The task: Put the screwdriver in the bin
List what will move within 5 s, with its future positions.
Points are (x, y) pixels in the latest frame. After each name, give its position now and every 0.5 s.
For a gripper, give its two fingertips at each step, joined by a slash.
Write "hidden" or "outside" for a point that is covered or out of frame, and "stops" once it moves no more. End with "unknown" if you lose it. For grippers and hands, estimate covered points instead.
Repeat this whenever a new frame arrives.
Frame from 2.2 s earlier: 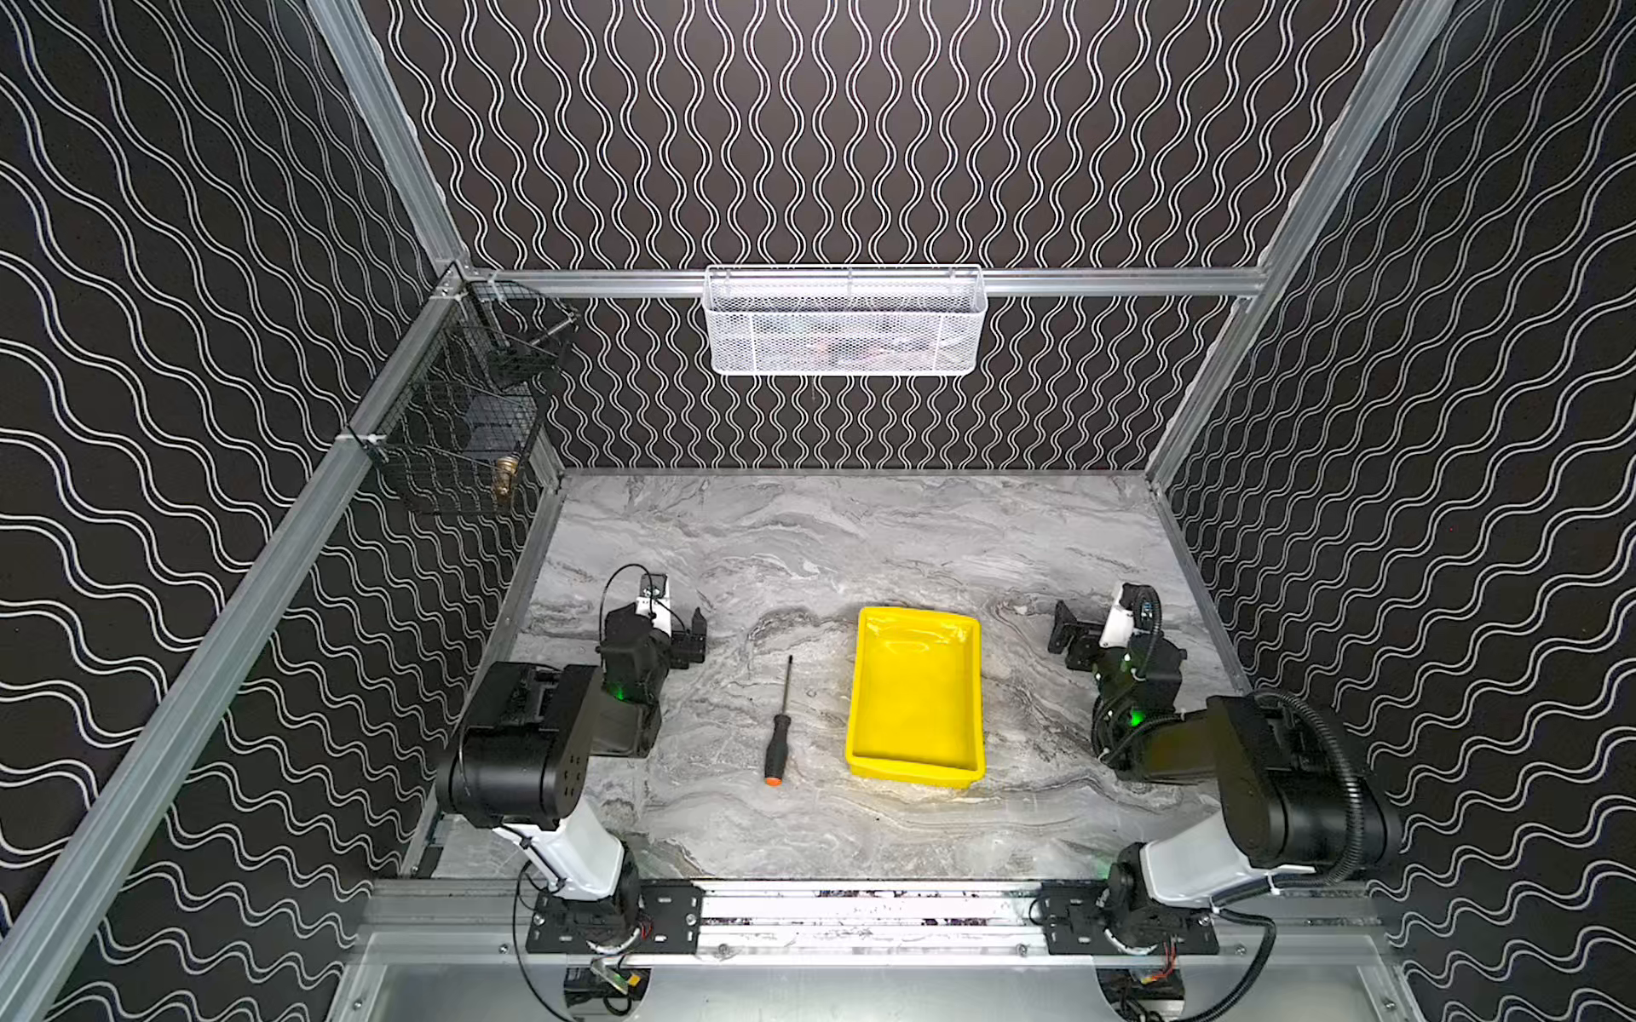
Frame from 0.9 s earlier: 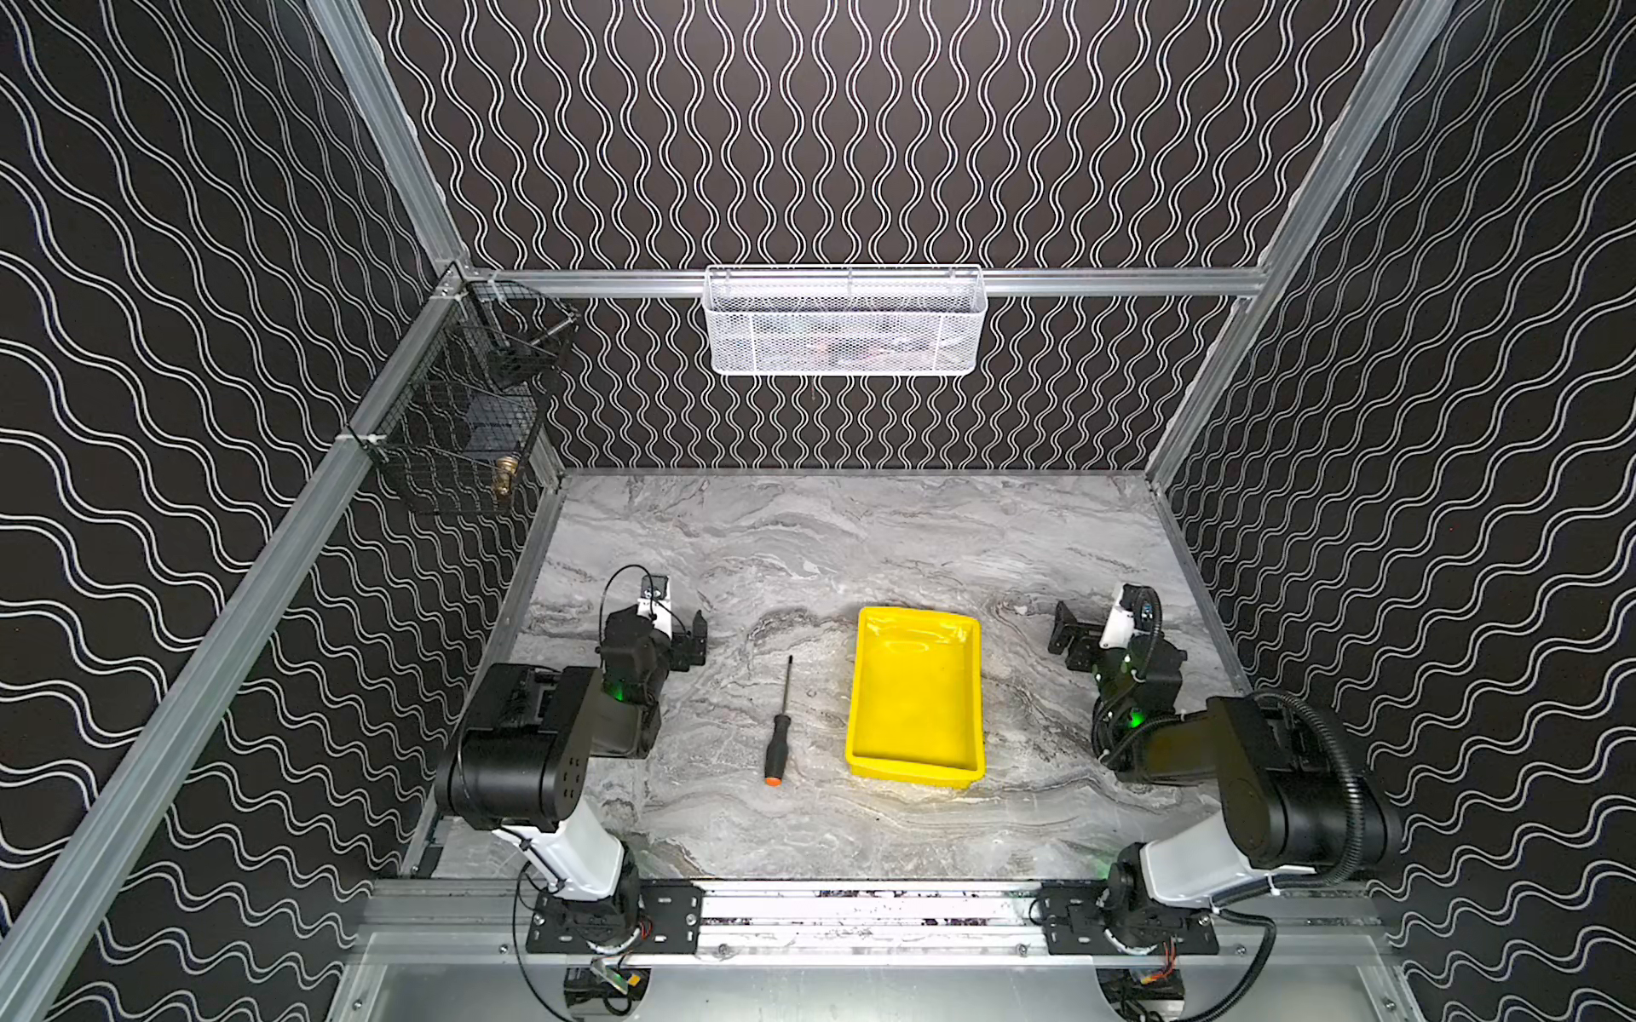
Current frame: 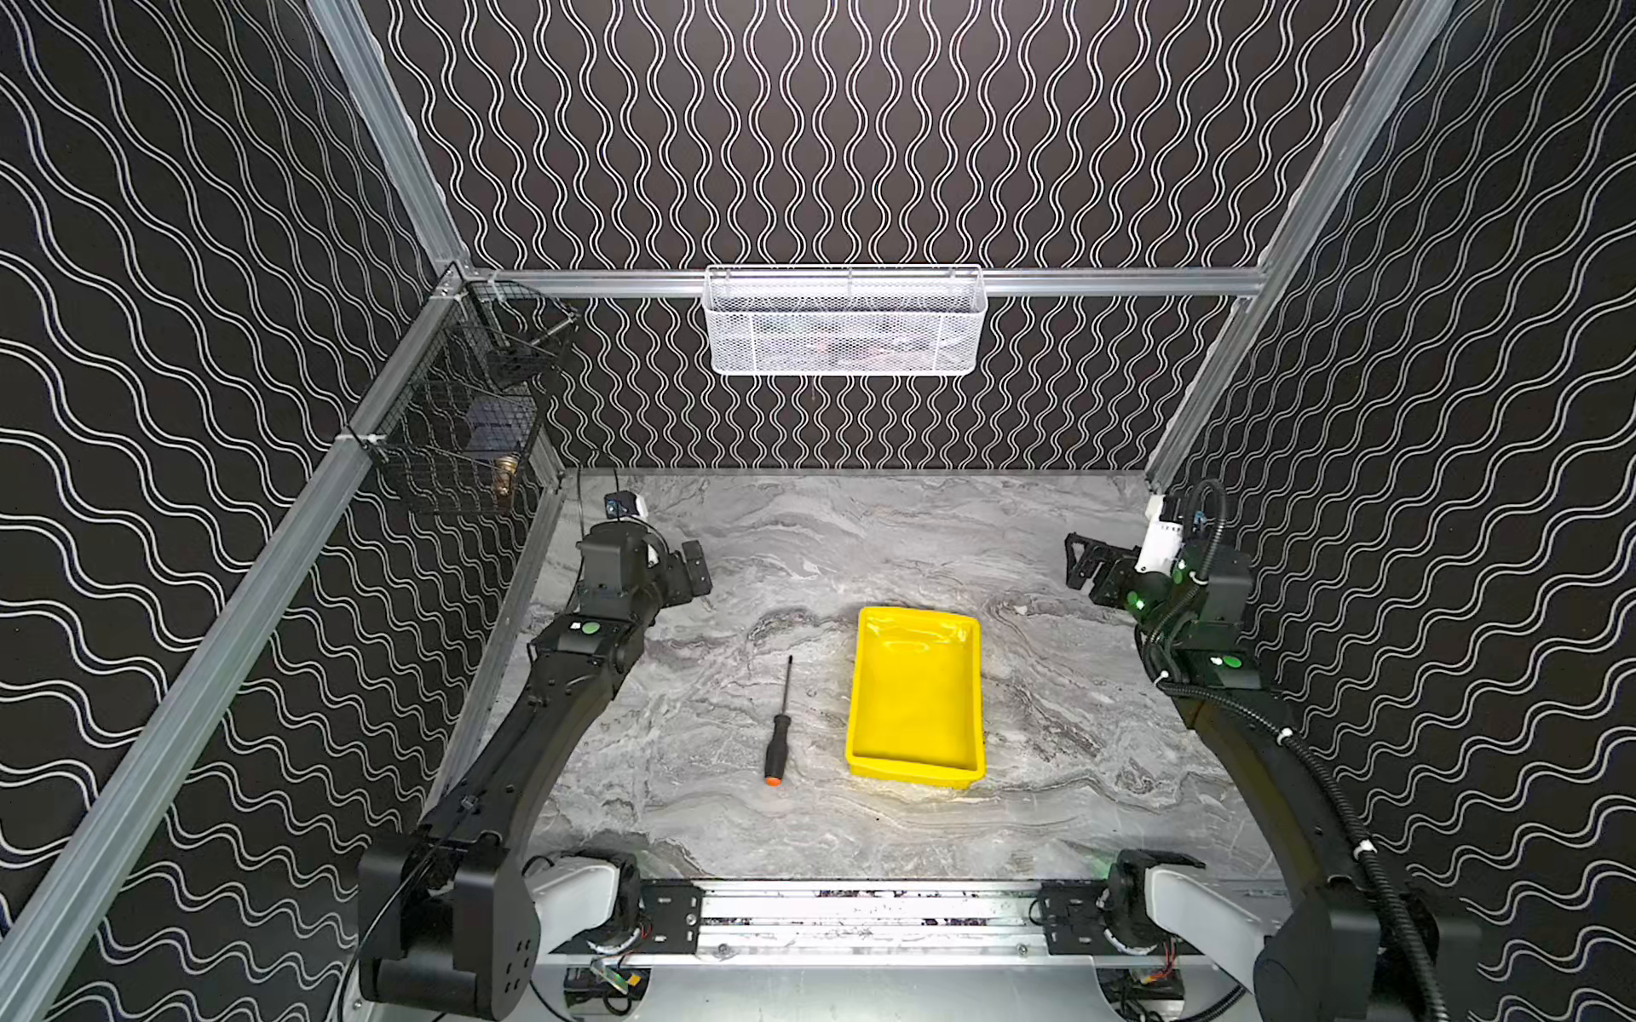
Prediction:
black screwdriver with orange cap: (780, 728) (780, 728) (780, 728) (780, 728) (780, 728) (775, 726) (772, 726) (777, 712) (778, 693) (781, 675) (782, 667)
left gripper: (695, 544)/(706, 583) (754, 644)/(757, 685) (779, 677)/(778, 718) (805, 708)/(800, 746) (795, 736)/(759, 744) (787, 740)/(762, 739) (782, 738)/(762, 736) (785, 727)/(764, 725) (786, 710)/(765, 706) (788, 692)/(768, 687) (823, 688)/(803, 681)
right gripper: (1068, 537)/(1068, 583) (982, 600)/(999, 636) (975, 614)/(993, 649) (974, 618)/(992, 652) (974, 618)/(992, 652) (974, 618)/(992, 652) (974, 618)/(992, 652) (974, 618)/(992, 652) (971, 616)/(990, 648) stops

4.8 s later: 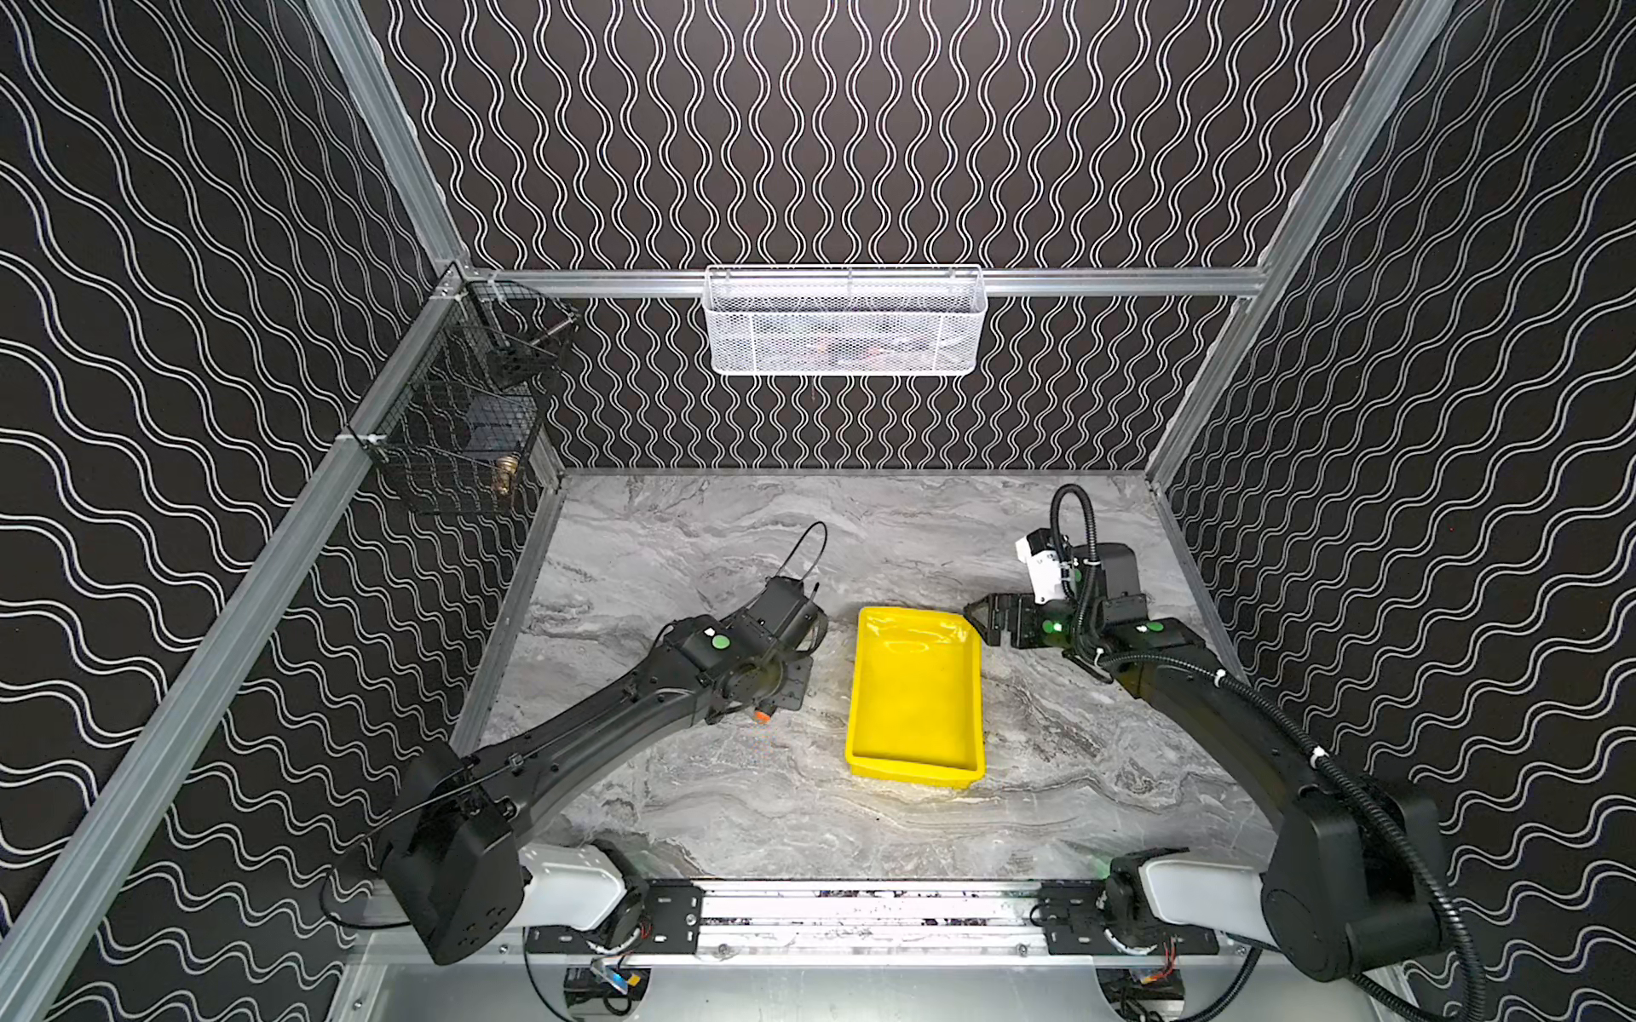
black screwdriver with orange cap: (782, 667) hidden hidden (905, 708) stops
left gripper: (790, 685)/(769, 680) (872, 692)/(854, 682) (905, 723)/(887, 710) (903, 730)/(885, 717) (904, 738)/(879, 722) (913, 736)/(877, 715) (923, 657)/(907, 700) (813, 636)/(805, 675) (793, 639)/(787, 677) (778, 626)/(776, 665) (752, 601)/(750, 644)
right gripper: (964, 608)/(984, 641) (974, 598)/(994, 634) (984, 600)/(1002, 639) (991, 612)/(1007, 648) (989, 619)/(1004, 654) (987, 621)/(1002, 657) (982, 626)/(997, 659) (941, 636)/(961, 662) (913, 636)/(936, 664) (955, 596)/(973, 631) (1048, 554)/(1051, 596)

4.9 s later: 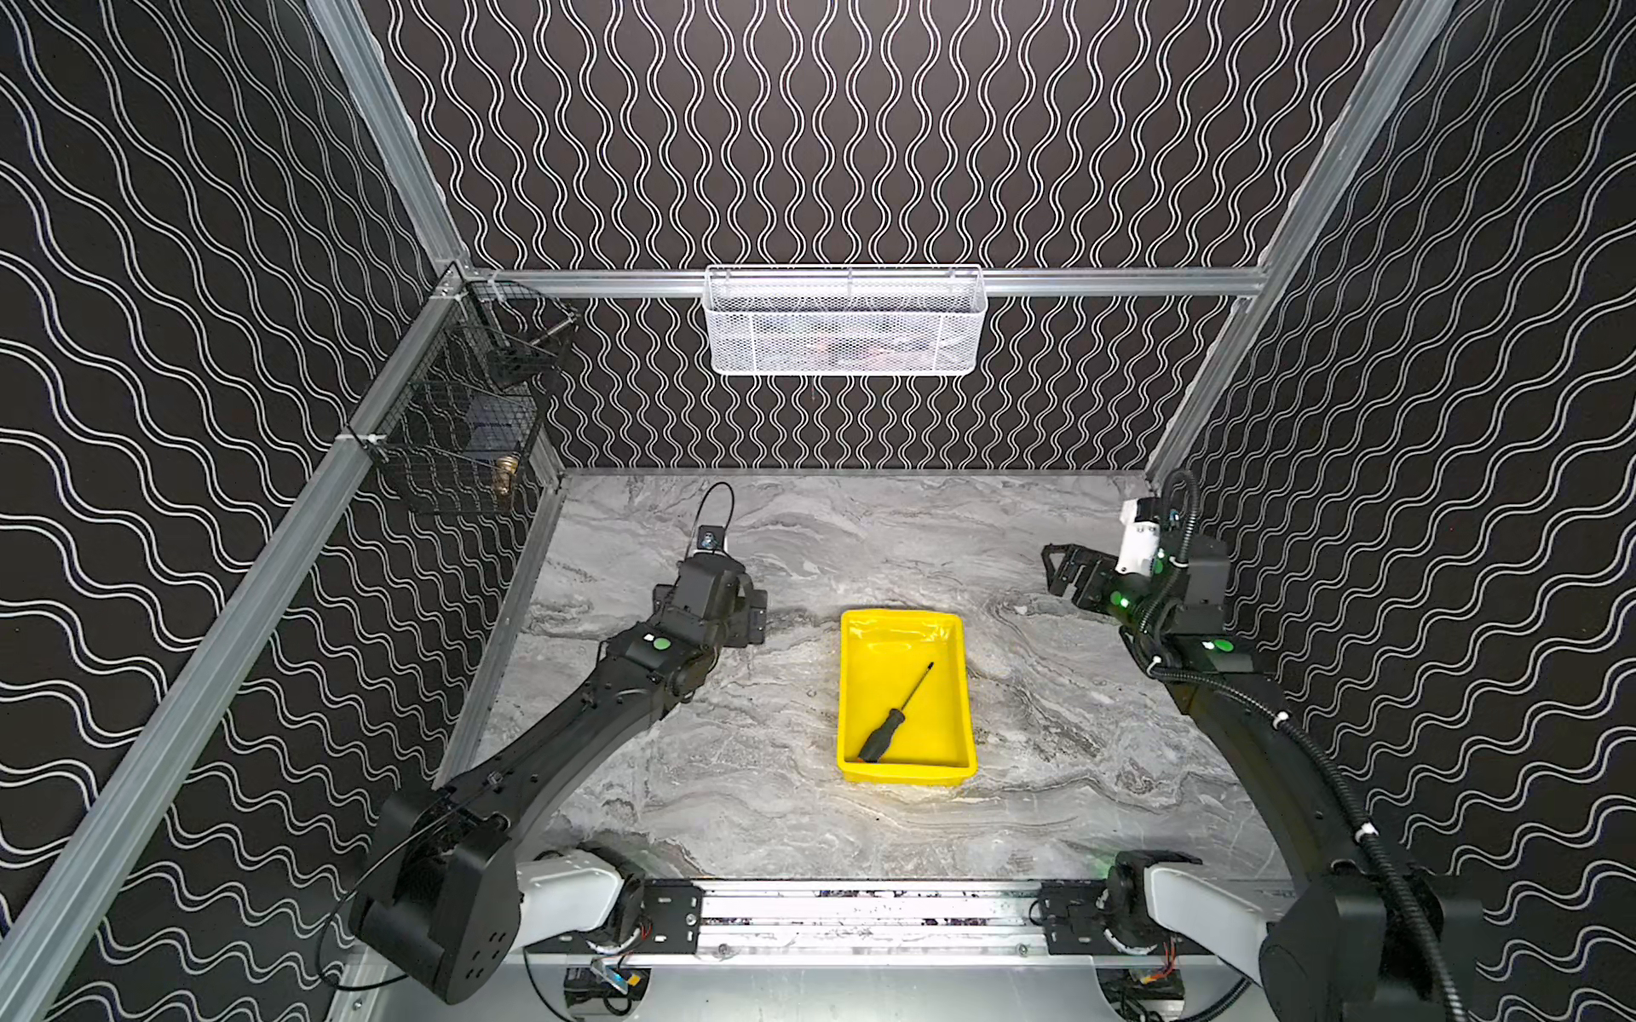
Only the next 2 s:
left gripper: (762, 595)/(759, 639) (712, 622)/(711, 664) (684, 629)/(684, 669) (689, 611)/(689, 652) (694, 610)/(692, 649)
right gripper: (1046, 549)/(1051, 590) (1057, 575)/(1054, 619) (1063, 607)/(1054, 653) stops

